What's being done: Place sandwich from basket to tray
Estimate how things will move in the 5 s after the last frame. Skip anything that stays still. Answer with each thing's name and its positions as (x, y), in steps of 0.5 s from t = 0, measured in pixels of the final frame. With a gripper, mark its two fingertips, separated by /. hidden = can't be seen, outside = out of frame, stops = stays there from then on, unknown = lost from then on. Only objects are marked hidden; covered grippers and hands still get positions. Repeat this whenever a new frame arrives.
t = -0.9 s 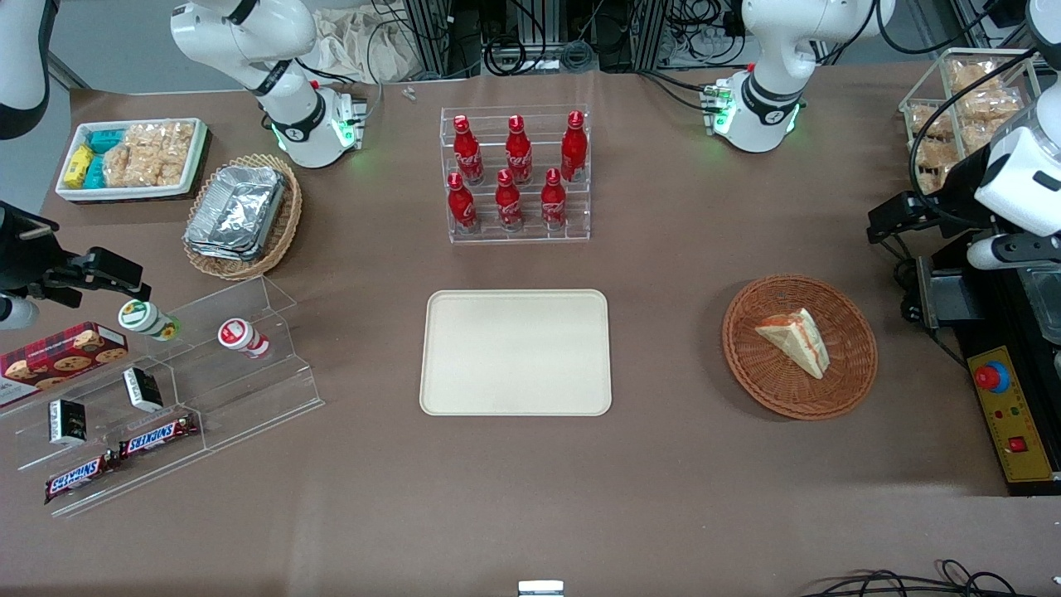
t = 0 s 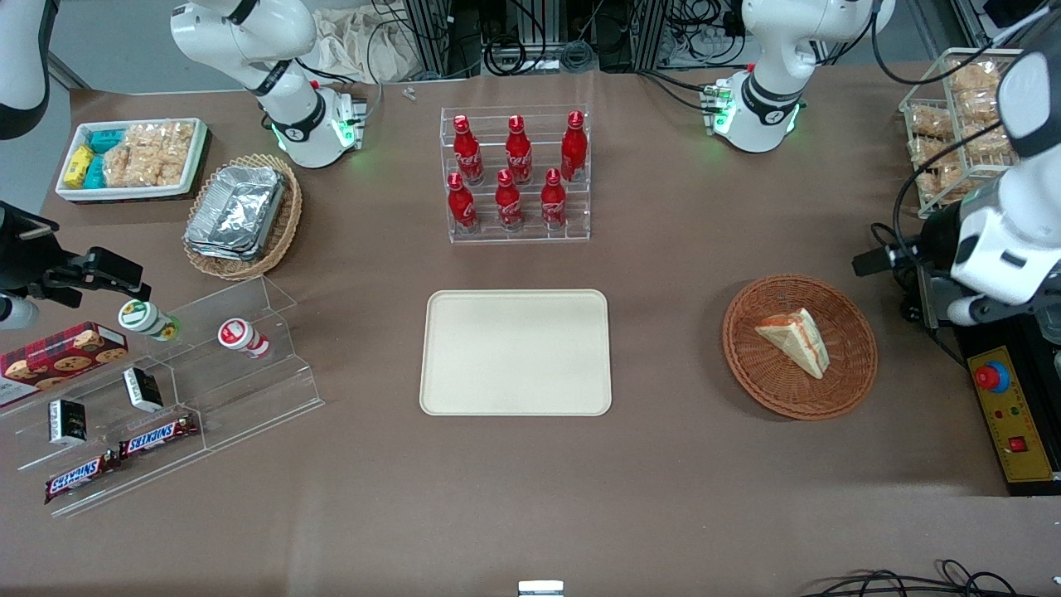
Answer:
wrapped triangular sandwich: (796, 340) (796, 340) (796, 340) (805, 329) (819, 311) (734, 288) (628, 320) (597, 344) (590, 347) (585, 348) (582, 348)
right gripper: (857, 275)/(854, 257) (825, 305)/(831, 286) (793, 335)/(808, 316) (790, 332)/(807, 312) (804, 308)/(821, 288) (717, 270)/(734, 253) (614, 319)/(639, 316) (584, 346)/(611, 346) (577, 349)/(604, 349) (571, 350)/(598, 350) (587, 339)/(611, 334)

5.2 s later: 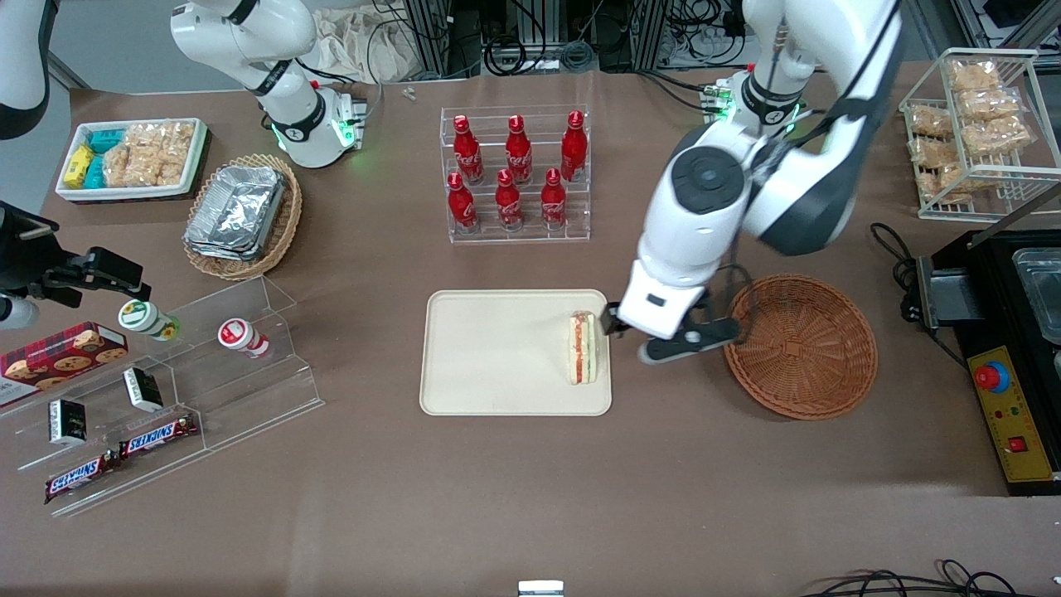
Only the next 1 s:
right gripper: (607, 327)/(627, 317) (730, 300)/(737, 285) (849, 275)/(844, 254)

